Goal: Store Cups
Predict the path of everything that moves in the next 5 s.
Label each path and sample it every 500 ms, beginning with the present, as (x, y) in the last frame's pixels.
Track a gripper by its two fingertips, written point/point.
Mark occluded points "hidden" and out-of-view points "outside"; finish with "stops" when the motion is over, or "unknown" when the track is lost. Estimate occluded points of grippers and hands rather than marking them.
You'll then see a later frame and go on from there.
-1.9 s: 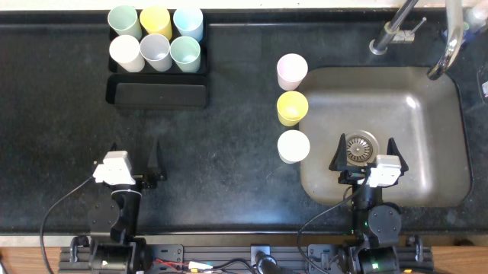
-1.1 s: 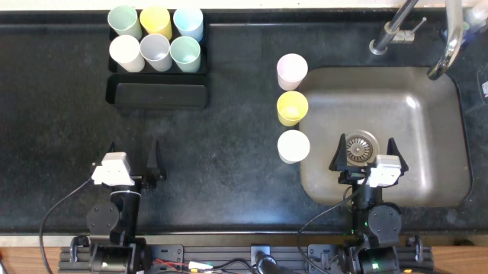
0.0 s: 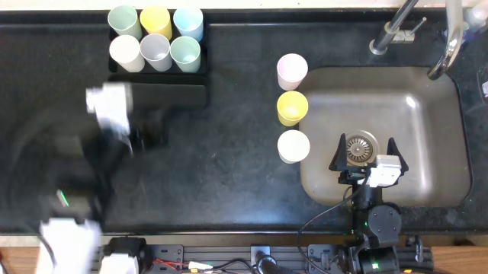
pink cup: (292, 72) (292, 72) (292, 72) (292, 72) (292, 72) (292, 72) (284, 66) (249, 64) (172, 68) (96, 71) (114, 81)
left gripper: (119, 85)/(163, 90) (246, 23)/(274, 30) (255, 50)/(286, 55) (259, 65)/(289, 67) (264, 69)/(286, 70) (271, 73)/(282, 73) (265, 65)/(273, 65) (231, 64)/(237, 63) (157, 71)/(162, 69) (82, 78)/(87, 75) (99, 87)/(104, 83)

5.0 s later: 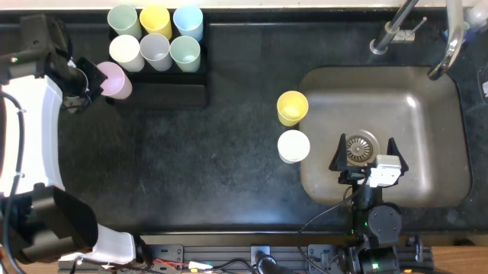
yellow cup: (292, 108) (292, 108) (292, 108) (292, 108) (292, 108) (292, 108) (292, 108) (292, 108) (288, 107) (250, 89) (181, 76)
left gripper: (99, 87)/(104, 83) (102, 85)/(107, 81) (104, 87)/(108, 83) (108, 92)/(113, 88) (97, 103)/(122, 80) (165, 108)/(193, 95) (233, 114)/(264, 109) (262, 115)/(289, 113) (268, 111)/(281, 110) (234, 92)/(240, 91) (166, 82)/(172, 79)

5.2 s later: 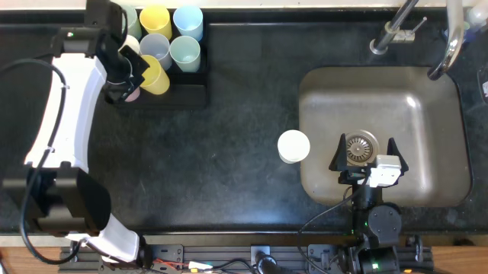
yellow cup: (152, 75) (152, 81) (154, 82) (156, 83) (157, 84) stops
left gripper: (138, 82)/(143, 78) (139, 88)/(143, 84) (142, 89)/(146, 85) (145, 90)/(150, 86) (146, 91)/(151, 86) (147, 92)/(153, 87) (145, 94)/(155, 85) (129, 97)/(157, 75) (98, 107)/(131, 139) (107, 137)/(148, 140) (114, 141)/(158, 139)

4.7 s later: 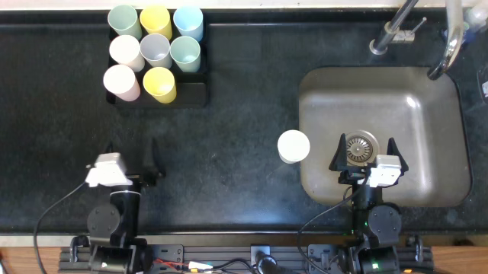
white cup: (294, 146) (294, 146) (294, 146) (294, 146) (294, 146) (294, 146) (294, 146) (294, 146) (295, 145) (284, 121) (255, 90)
left gripper: (111, 142)/(153, 138) (117, 140)/(160, 140) stops
right gripper: (343, 134)/(391, 138) (343, 134)/(391, 138) (343, 138)/(390, 141) (343, 148)/(388, 149) (343, 158)/(386, 156) (317, 156)/(354, 146) (301, 149)/(334, 135) (298, 142)/(327, 128) (301, 139)/(315, 131) (294, 117)/(299, 114) (265, 88)/(271, 85)

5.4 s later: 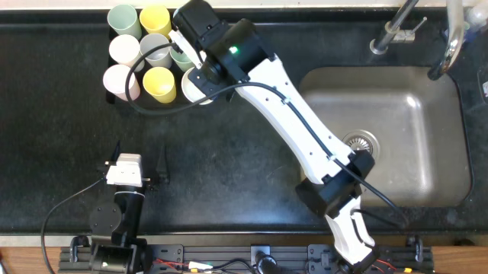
white cup: (199, 86) (197, 83) (197, 80) (197, 82) (196, 85) (194, 86) (189, 84) stops
right gripper: (204, 83)/(209, 79) (201, 80)/(207, 76) (202, 77)/(207, 73) (202, 79)/(208, 75) (201, 82)/(207, 78) (200, 83)/(206, 79) (197, 82)/(208, 75) (195, 84)/(220, 68) (283, 60)/(319, 49) (364, 79)/(408, 90) (367, 121)/(410, 136)

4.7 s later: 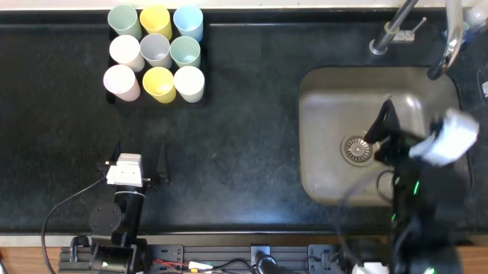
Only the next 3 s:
right gripper: (390, 99)/(435, 122) (352, 135)/(394, 146) (361, 132)/(401, 145) (367, 130)/(406, 145) stops

